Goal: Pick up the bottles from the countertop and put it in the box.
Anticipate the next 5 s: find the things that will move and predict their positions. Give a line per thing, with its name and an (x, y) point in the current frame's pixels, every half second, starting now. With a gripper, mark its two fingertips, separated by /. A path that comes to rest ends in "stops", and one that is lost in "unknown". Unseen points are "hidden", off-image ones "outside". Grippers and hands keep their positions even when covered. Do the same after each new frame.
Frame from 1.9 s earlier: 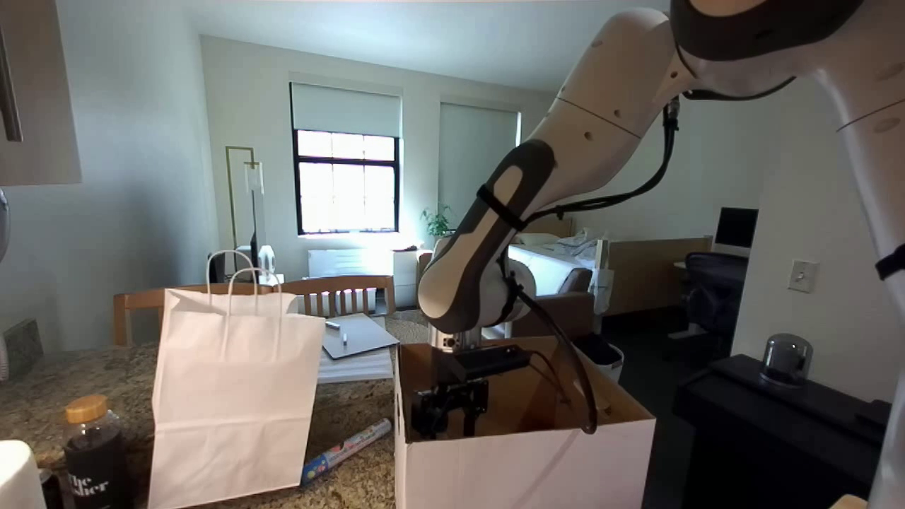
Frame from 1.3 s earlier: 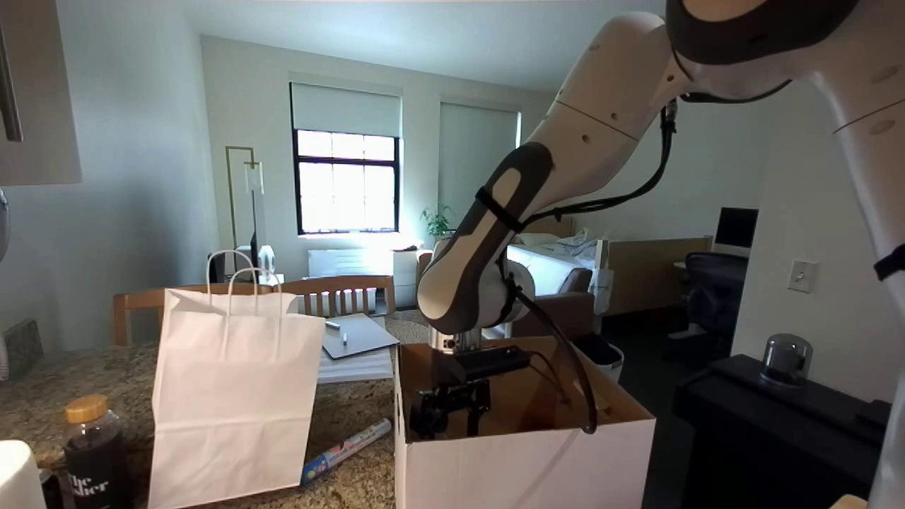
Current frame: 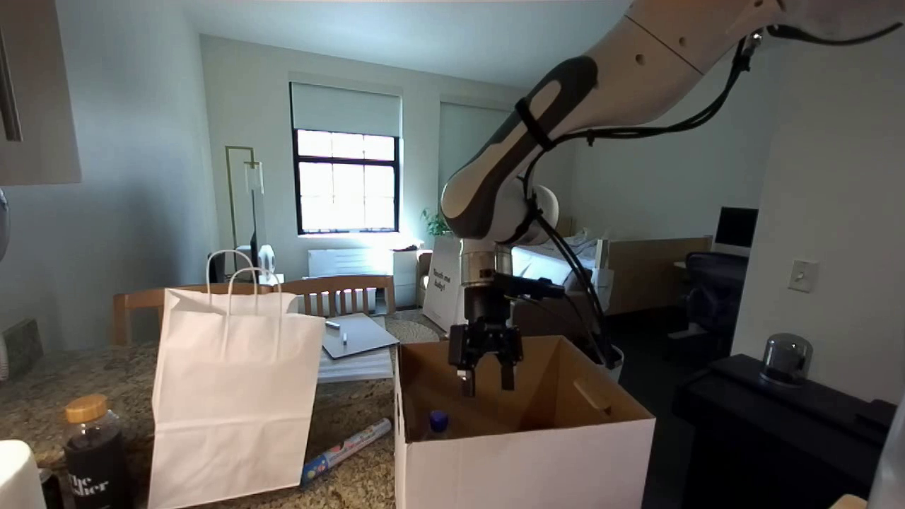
gripper: (507, 392)/(471, 398) (511, 348)/(477, 355) (478, 319)/(446, 341) (427, 325)/(403, 362) (360, 372)/(349, 420) (344, 378)/(343, 421) (295, 394)/(287, 442) (232, 471)/outside (176, 491)/outside (176, 499)/outside outside

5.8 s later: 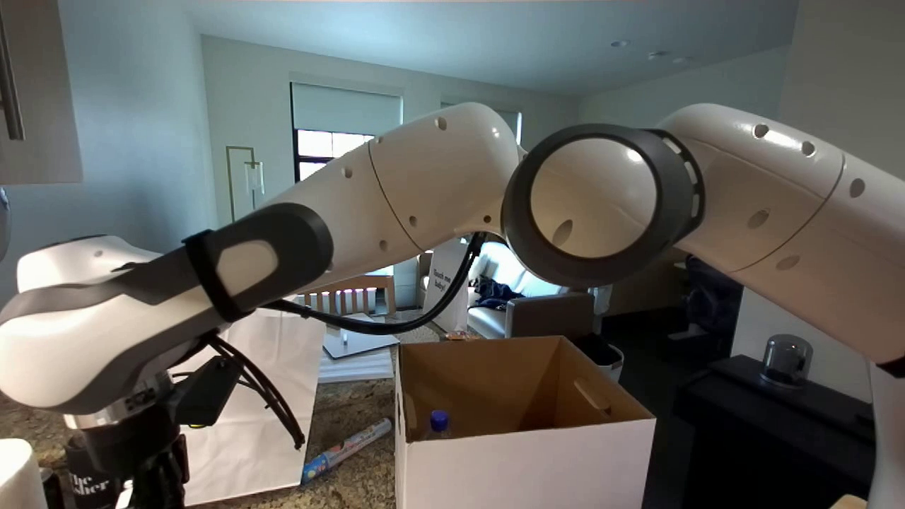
clear water bottle with blue cap: hidden hidden hidden (272, 423) (337, 373) (416, 346) (466, 354) (487, 378) (496, 380) (494, 392) (493, 403)
gripper: outside (189, 508)/outside (246, 426)/(234, 441) (287, 359)/(271, 369) (358, 321)/(341, 325) (445, 297)/(429, 298) (490, 313)/(473, 315) (513, 339)/(495, 339) (520, 341)/(502, 341) (527, 349)/(509, 349) (514, 367)/(496, 368)

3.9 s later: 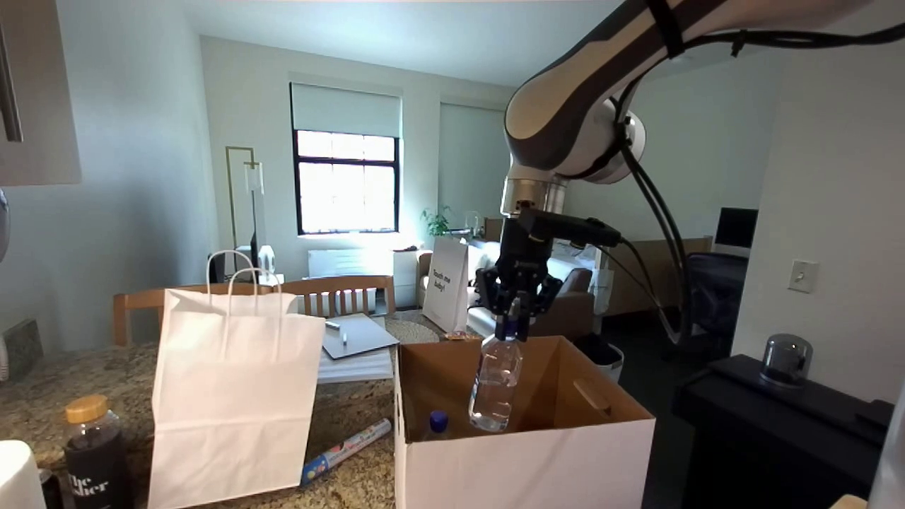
clear water bottle with blue cap: (496, 379) (495, 390) (493, 401) (492, 411) (491, 418) (492, 421) (492, 430) (489, 437) (484, 441) (479, 451) (471, 464)
gripper: (520, 340)/(502, 340) (527, 348)/(508, 348) (516, 365)/(498, 366) (503, 376)/(485, 379) (504, 381)/(486, 383) (505, 382)/(488, 384) (506, 392)/(489, 395) (503, 402)/(485, 405) (497, 403)/(479, 406) (490, 411)/(472, 414) (481, 424)/(463, 428)

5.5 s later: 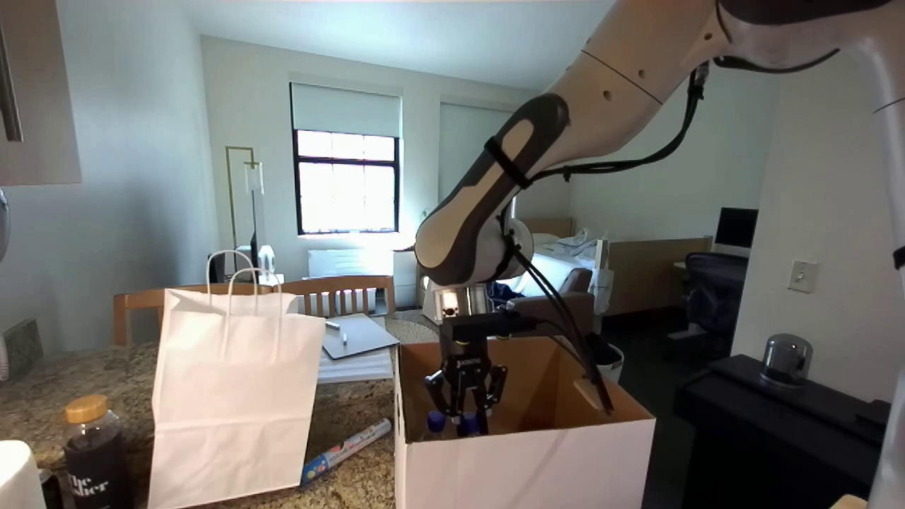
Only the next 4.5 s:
gripper: (483, 435)/(465, 439) (485, 454)/(467, 459) (491, 457)/(469, 463) (505, 452)/(460, 464) (516, 449)/(463, 458) (528, 425)/(474, 431) (537, 375)/(483, 378) (570, 325)/(513, 335) (564, 288)/(508, 303) (566, 275)/(513, 292)

